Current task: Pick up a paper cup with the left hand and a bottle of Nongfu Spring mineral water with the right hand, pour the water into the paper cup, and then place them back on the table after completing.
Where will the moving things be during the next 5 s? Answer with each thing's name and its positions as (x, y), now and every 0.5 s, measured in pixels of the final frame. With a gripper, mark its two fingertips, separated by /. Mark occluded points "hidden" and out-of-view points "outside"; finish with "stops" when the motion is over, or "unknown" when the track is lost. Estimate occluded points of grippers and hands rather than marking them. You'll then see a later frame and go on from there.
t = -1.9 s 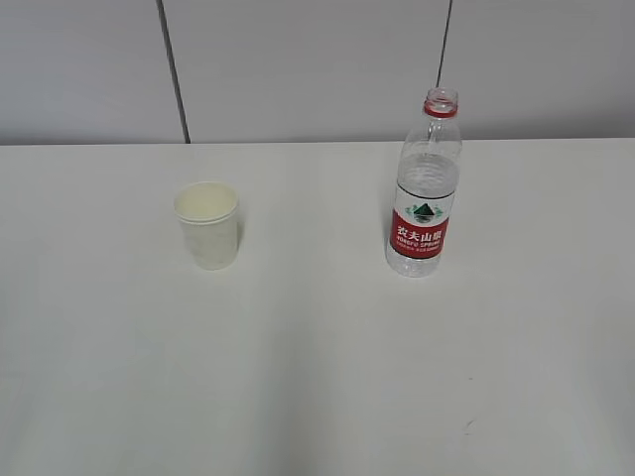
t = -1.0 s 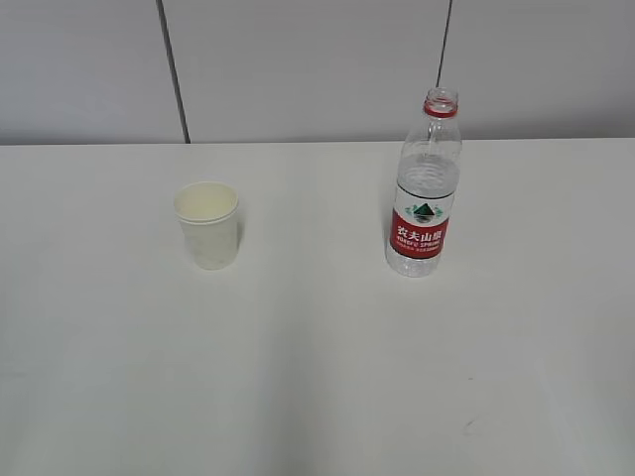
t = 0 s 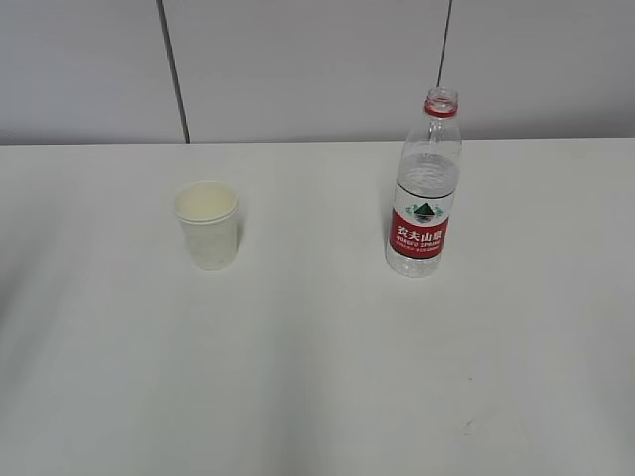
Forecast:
robot's left gripper: outside outside (8, 140)/(30, 140) (65, 171)/(84, 175) (96, 215)/(115, 220) (119, 247)/(155, 260) (163, 243)/(198, 259) (199, 230)/(236, 242) (204, 214)/(238, 224) (208, 215)/(233, 222) (209, 215)/(234, 222)
robot's right gripper: outside outside outside outside outside outside outside outside outside outside (557, 129)/(617, 111)

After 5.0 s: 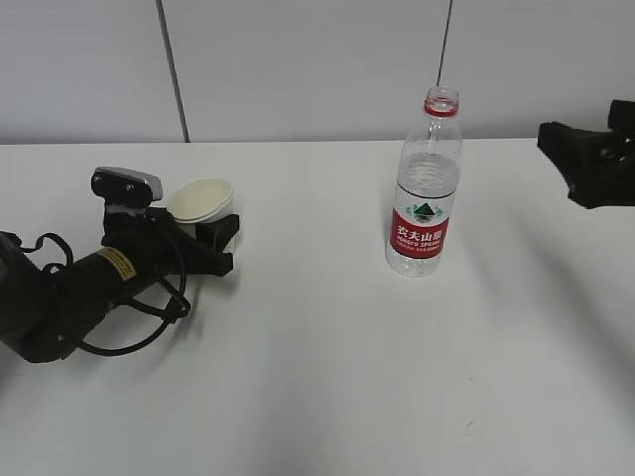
white paper cup: (205, 220) (205, 220) (205, 220) (205, 220) (205, 220) (205, 220) (208, 222) (215, 227) (223, 231) (232, 238) (265, 254)
clear water bottle with red label: (425, 186) (425, 186) (425, 186) (425, 186) (425, 186) (422, 185) (420, 184) (418, 181) stops
robot's left gripper: (209, 215)/(234, 222) (209, 215)/(234, 222) (209, 215)/(234, 222) (209, 215)/(234, 222) (210, 215)/(234, 223) (210, 216)/(235, 223) (210, 216)/(235, 223) (211, 216)/(236, 223) (223, 221)/(246, 231) (239, 230)/(260, 242) (271, 245)/(291, 260)
robot's right gripper: (549, 134)/(609, 114) (490, 168)/(539, 147) (482, 180)/(527, 165) (480, 180)/(526, 166) (464, 177)/(511, 160) (438, 195)/(479, 183) (397, 193)/(435, 179) (377, 196)/(412, 182) (381, 193)/(411, 182) (384, 192)/(410, 183) (389, 199)/(414, 183)

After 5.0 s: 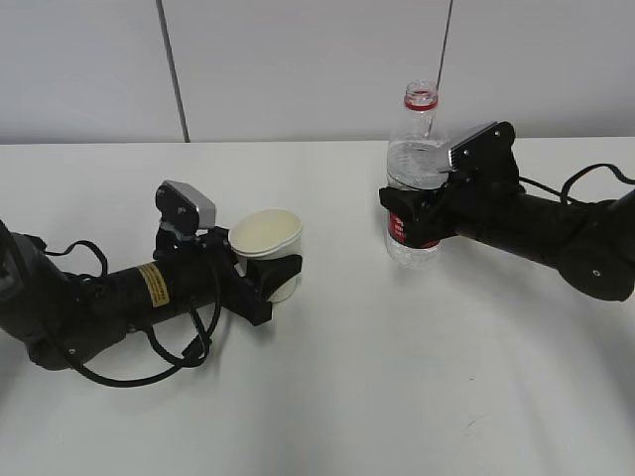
white paper cup: (268, 256) (285, 257) (291, 253) (297, 250) (302, 247) (302, 241) (303, 234) (305, 229) (310, 231) stops
clear water bottle with red label: (416, 178) (418, 177) (418, 174) (417, 170) (415, 167) (411, 155) (408, 144) (405, 133) (408, 129) stops
robot's left gripper: (274, 246)/(294, 262) (293, 249)/(313, 265) (308, 240)/(326, 256) (311, 242)/(329, 258) (311, 238)/(330, 254) (309, 238)/(328, 253) (313, 221)/(332, 236) (313, 221)/(332, 236) (319, 224)/(338, 239) stops
robot's right gripper: (390, 199)/(415, 183) (394, 200)/(418, 181) (391, 203)/(412, 179) (395, 206)/(412, 177) (401, 193)/(415, 161) (402, 175)/(412, 140) (407, 158)/(415, 122) (402, 149)/(407, 113) (409, 149)/(412, 112) stops

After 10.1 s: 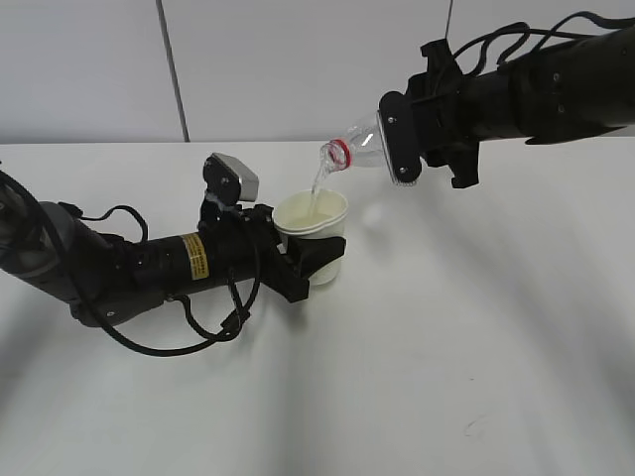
white paper cup: (312, 237) (311, 237) (309, 234) (308, 233) (306, 232) (297, 230) (274, 223) (230, 207) (203, 197) (197, 199) (194, 200)
clear water bottle with red label: (409, 127) (407, 125) (405, 123) (406, 118) (409, 112) (415, 112) (420, 121) (413, 136) (410, 133) stops
robot's left gripper: (321, 229)/(339, 245) (321, 229)/(339, 245) (318, 226)/(337, 241) (317, 225)/(336, 240) (315, 218)/(334, 233) (310, 225)/(330, 240) (285, 215)/(305, 228) (237, 199)/(257, 210) (209, 189)/(231, 198) (199, 192)/(222, 201) (200, 193)/(223, 201)
robot's right gripper: (417, 142)/(408, 106) (415, 141)/(409, 105) (410, 142)/(408, 104) (401, 141)/(413, 106) (383, 141)/(404, 113) (409, 126)/(434, 110) (397, 144)/(420, 130) (384, 159)/(406, 144) (381, 154)/(403, 139) (382, 150)/(404, 135) (382, 149)/(404, 134)

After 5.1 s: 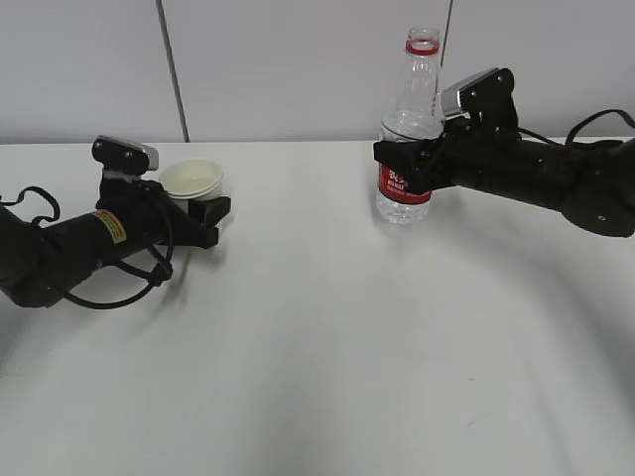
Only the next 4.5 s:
clear water bottle with red label: (411, 129) (411, 128) (412, 131) (413, 142) (413, 155) stops
robot's left gripper: (198, 194)/(225, 203) (194, 193)/(226, 204) (184, 200)/(218, 210) (170, 198)/(206, 209) stops
robot's right gripper: (382, 149)/(404, 134) (382, 148)/(405, 134) (384, 149)/(407, 135) (385, 166)/(407, 153) (386, 173)/(408, 161) (387, 172)/(410, 160) (381, 175)/(414, 160) (379, 192)/(411, 176) (385, 198)/(415, 182) (384, 198)/(416, 183)

